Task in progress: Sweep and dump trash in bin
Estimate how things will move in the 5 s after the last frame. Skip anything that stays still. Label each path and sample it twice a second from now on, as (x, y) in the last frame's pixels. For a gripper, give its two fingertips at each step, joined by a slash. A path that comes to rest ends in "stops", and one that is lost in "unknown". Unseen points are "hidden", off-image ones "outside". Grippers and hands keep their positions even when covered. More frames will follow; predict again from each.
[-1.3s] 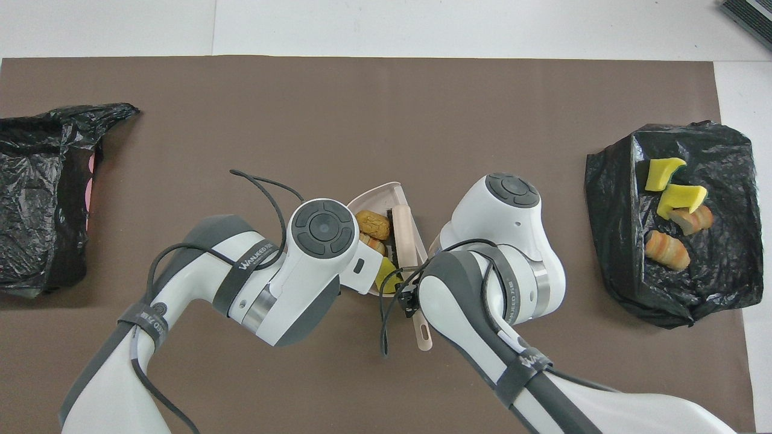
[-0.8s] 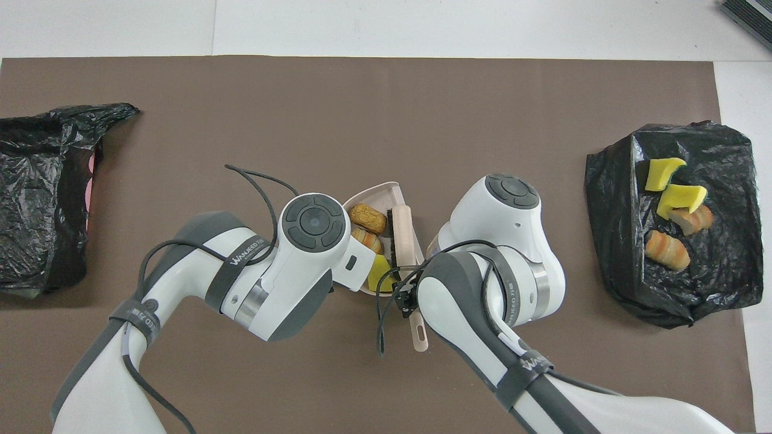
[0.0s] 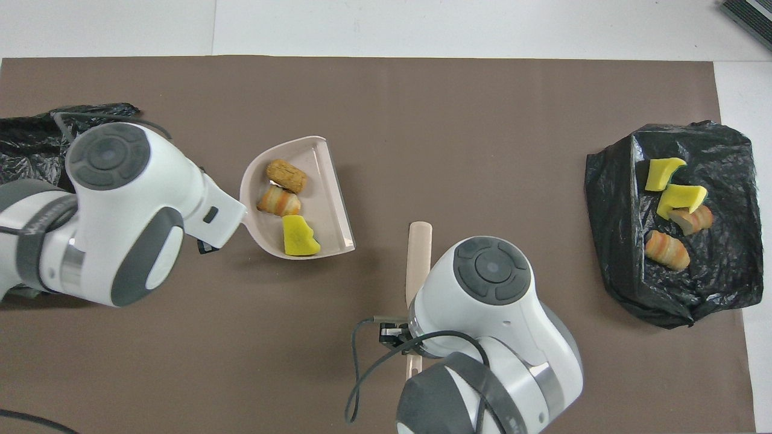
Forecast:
beige dustpan: (285, 200) (169, 160) (19, 143) hidden hidden hidden hidden hidden (85, 165) (189, 160) (348, 180)
beige hand brush: (416, 303) (410, 344) (399, 352) stops
brown bread piece: (286, 176) (166, 137) (7, 123) hidden (10, 172) (20, 149) (22, 145) (22, 145) hidden hidden (22, 145)
striped croissant piece: (279, 203) (164, 167) (7, 153) hidden (1, 206) (9, 186) (11, 182) (11, 182) (11, 182) hidden (11, 182)
yellow sponge piece: (299, 236) (189, 201) (31, 189) hidden hidden hidden hidden hidden hidden hidden hidden
robot's left gripper: (221, 226)/(217, 210) (97, 198)/(90, 181) outside outside outside outside outside outside (12, 194)/(4, 176) (184, 209)/(169, 197) (328, 222)/(312, 217)
robot's right gripper: (423, 347)/(408, 346) (419, 383)/(405, 383) (404, 388)/(391, 388) (407, 387)/(390, 386) (425, 339)/(378, 333) (481, 262)/(433, 253) (547, 220)/(493, 212) (614, 210)/(554, 198) (715, 213)/(648, 202) (764, 229)/(694, 230) (761, 236)/(692, 237)

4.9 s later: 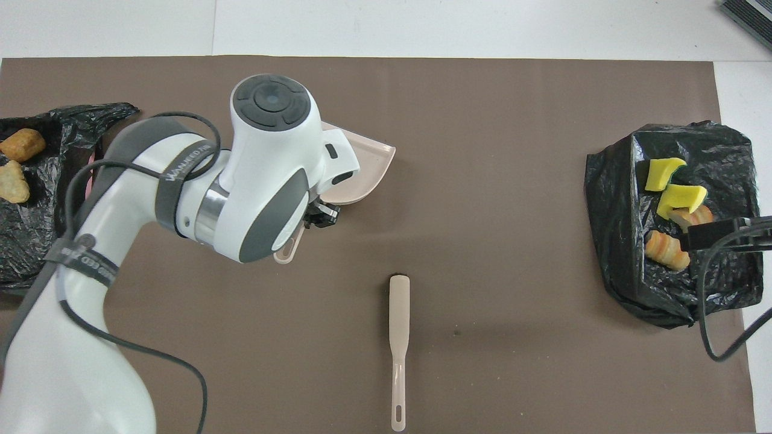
beige dustpan: (338, 180) (375, 172) (382, 165) stops
robot's left gripper: (315, 221)/(299, 216) (378, 211)/(363, 210) (389, 198)/(374, 197) (392, 198)/(377, 198) (393, 197)/(378, 197) (393, 197)/(378, 196) (398, 195)/(372, 194) (345, 170)/(295, 167) (206, 192)/(146, 182) (71, 218)/(0, 204) (48, 207)/outside
robot's right gripper: (756, 239)/(688, 240) (763, 226)/(695, 225) stops

